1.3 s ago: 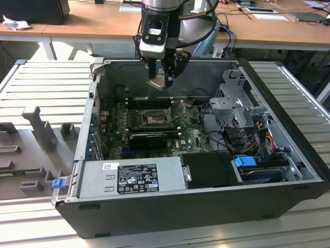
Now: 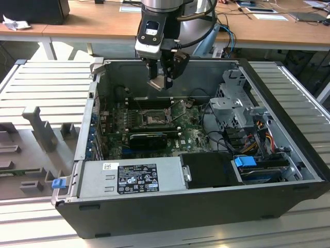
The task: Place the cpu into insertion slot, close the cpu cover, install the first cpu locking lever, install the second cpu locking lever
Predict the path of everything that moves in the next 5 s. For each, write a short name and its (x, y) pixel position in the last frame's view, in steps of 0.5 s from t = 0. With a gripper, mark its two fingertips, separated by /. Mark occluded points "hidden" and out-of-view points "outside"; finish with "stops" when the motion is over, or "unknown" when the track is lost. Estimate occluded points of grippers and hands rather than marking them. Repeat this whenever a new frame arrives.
gripper: (167, 88)/(155, 80) (167, 89)/(155, 80) (167, 89)/(155, 80) (166, 90)/(156, 81) (166, 90)/(157, 81) (166, 91)/(157, 81) (166, 91)/(158, 81) (166, 92)/(158, 82) (165, 93)/(158, 83) (165, 95)/(158, 84) (165, 96)/(159, 85)

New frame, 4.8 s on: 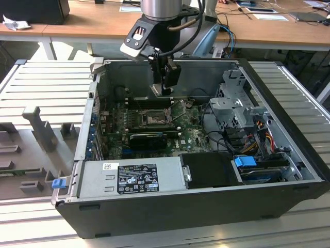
square silver CPU chip: (159, 89) (159, 89) (159, 90) (160, 91) (160, 92) (160, 93) (160, 94) (160, 95) (160, 97) (160, 99) (160, 102)
gripper: (165, 96)/(159, 85) (165, 96)/(159, 86) (165, 97)/(159, 86) (165, 97)/(159, 87) (164, 98)/(159, 87) (164, 99)/(160, 88) (164, 100)/(160, 89) (163, 101)/(161, 90) (163, 103)/(161, 92) (163, 106)/(160, 95) (163, 110)/(160, 99)

